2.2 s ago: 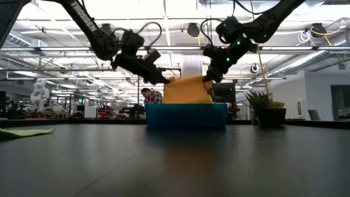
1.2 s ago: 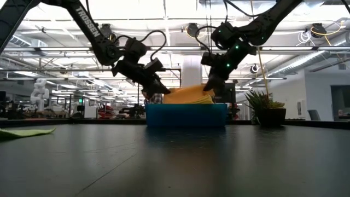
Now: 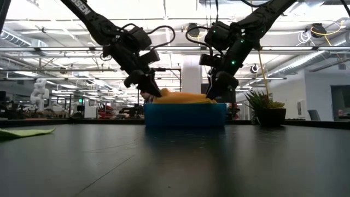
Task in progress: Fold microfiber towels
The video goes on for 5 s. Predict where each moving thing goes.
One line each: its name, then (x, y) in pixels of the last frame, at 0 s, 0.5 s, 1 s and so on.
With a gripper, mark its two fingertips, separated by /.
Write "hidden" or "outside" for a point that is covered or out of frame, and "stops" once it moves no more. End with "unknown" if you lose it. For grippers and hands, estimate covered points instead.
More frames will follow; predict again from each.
left gripper: (161, 97)/(158, 97) (159, 92)/(161, 89) (167, 82)/(167, 79) (173, 102)/(172, 101) (174, 92)/(175, 90) (173, 90)/(174, 88) (170, 100)/(170, 99) (161, 74)/(161, 73) (119, 68)/(122, 65) (74, 100)/(81, 99) (50, 126)/(61, 126)
right gripper: (206, 98)/(209, 99) (210, 93)/(213, 95) (201, 80)/(203, 82) (199, 83)/(201, 85) (199, 83)/(201, 85) (197, 81)/(199, 83) (200, 94)/(203, 95) (204, 82)/(206, 84) (210, 50)/(224, 63) (218, 38)/(239, 58) (222, 39)/(244, 58)

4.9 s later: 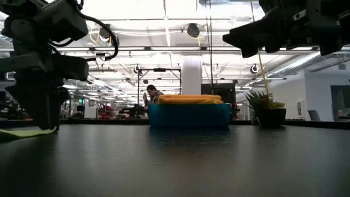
green microfiber towel: (16, 134) (23, 124) (49, 114) (136, 103) (153, 100) (154, 100) (168, 74) (212, 62) (259, 91) (275, 109) (275, 109)
left gripper: (45, 130)/(57, 131) (70, 108)/(77, 107) (101, 77)/(104, 75) (148, 24)/(150, 22) (155, 20)/(157, 18) (156, 18)/(158, 16) outside outside (136, 28)/(110, 36) (154, 55)/(129, 61) (183, 100)/(159, 103)
right gripper: (223, 38)/(244, 57) (220, 43)/(244, 60) (218, 47)/(244, 63) (213, 57)/(238, 74) (198, 102)/(217, 106) (198, 116)/(214, 125) (220, 49)/(228, 55) outside (253, 21)/(257, 24) (253, 22)/(257, 25) (253, 24)/(257, 27)

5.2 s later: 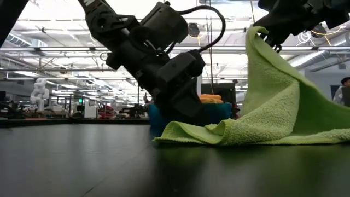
green microfiber towel: (275, 109) (271, 107) (253, 98) (234, 73) (221, 67) (201, 87) (204, 78) (213, 62) (194, 92) (187, 107) (185, 113)
left gripper: (195, 118)/(171, 120) (187, 123)/(182, 121) (177, 84)/(175, 84) outside (122, 11)/(120, 11) (129, 38)/(127, 38) (131, 29)/(129, 29) outside (120, 54)/(118, 54) (122, 75)/(119, 76) (108, 86)/(112, 84)
right gripper: (253, 25)/(256, 28) (253, 22)/(257, 25) (254, 13)/(257, 16) outside outside (235, 38)/(238, 40) outside outside (242, 37)/(246, 40) (241, 60)/(245, 62) (260, 90)/(263, 92)

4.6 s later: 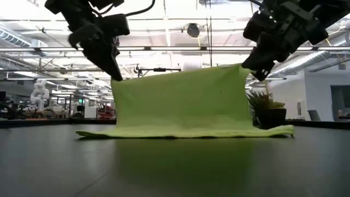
green microfiber towel: (187, 108) (185, 114) (189, 127) (189, 131) (189, 131) (189, 131) (190, 130) (211, 119) (216, 113) stops
left gripper: (122, 80)/(119, 81) (105, 88)/(110, 85) (94, 106)/(100, 103) (108, 92)/(111, 89) (135, 97)/(139, 93) (175, 100)/(178, 95) (199, 86)/(196, 91) (216, 66)/(211, 77) (218, 55)/(217, 69) (233, 63)/(223, 82) (233, 72)/(227, 78)
right gripper: (241, 66)/(244, 68) (265, 96)/(268, 98) (291, 106)/(288, 105) (277, 102)/(264, 99) (243, 105)/(247, 89) (248, 120)/(260, 117) (263, 123)/(258, 118) (238, 83)/(239, 83) (227, 64)/(231, 67) stops

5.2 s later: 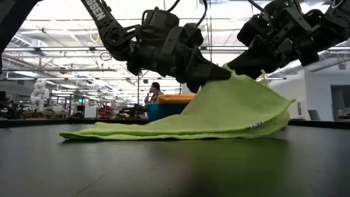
green microfiber towel: (215, 113) (213, 112) (207, 111) (197, 113) (194, 110) (196, 104) (193, 107) (190, 109) (188, 107) (180, 90) (162, 62)
left gripper: (231, 76)/(229, 74) (231, 73)/(229, 73) (227, 74)/(225, 74) (219, 81)/(218, 79) (217, 74)/(216, 72) (218, 62)/(217, 61) (216, 68)/(214, 66) (213, 71)/(211, 70) (207, 68)/(206, 67) (192, 49)/(191, 48) outside
right gripper: (227, 65)/(231, 67) (246, 69)/(256, 83) (266, 78)/(271, 99) (260, 77)/(253, 106) (251, 74)/(249, 96) (248, 66)/(256, 93) (239, 78)/(249, 100) (237, 96)/(246, 105) (234, 95)/(237, 96) (225, 50)/(229, 53) outside

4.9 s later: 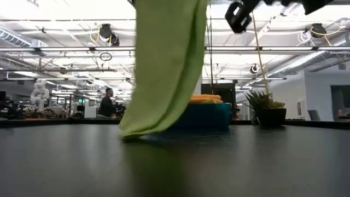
green microfiber towel: (166, 60) (155, 78) (161, 100) (169, 107) (159, 109) (148, 118) (138, 126) (134, 129) stops
left gripper: outside outside (171, 37)/(169, 37) (173, 65)/(171, 64) (151, 76)/(150, 74) (125, 88)/(128, 87) (98, 101)/(107, 100) (115, 100)/(118, 97) (124, 112)/(112, 117) (148, 120)/(124, 119) (140, 119)/(133, 119)
right gripper: outside outside (220, 36)/(224, 39) (212, 53)/(215, 55) (194, 72)/(197, 75) (184, 82)/(189, 77) (175, 92)/(181, 79) (176, 97)/(176, 83) (180, 123)/(202, 121) (183, 123)/(202, 123) (189, 120)/(196, 122)

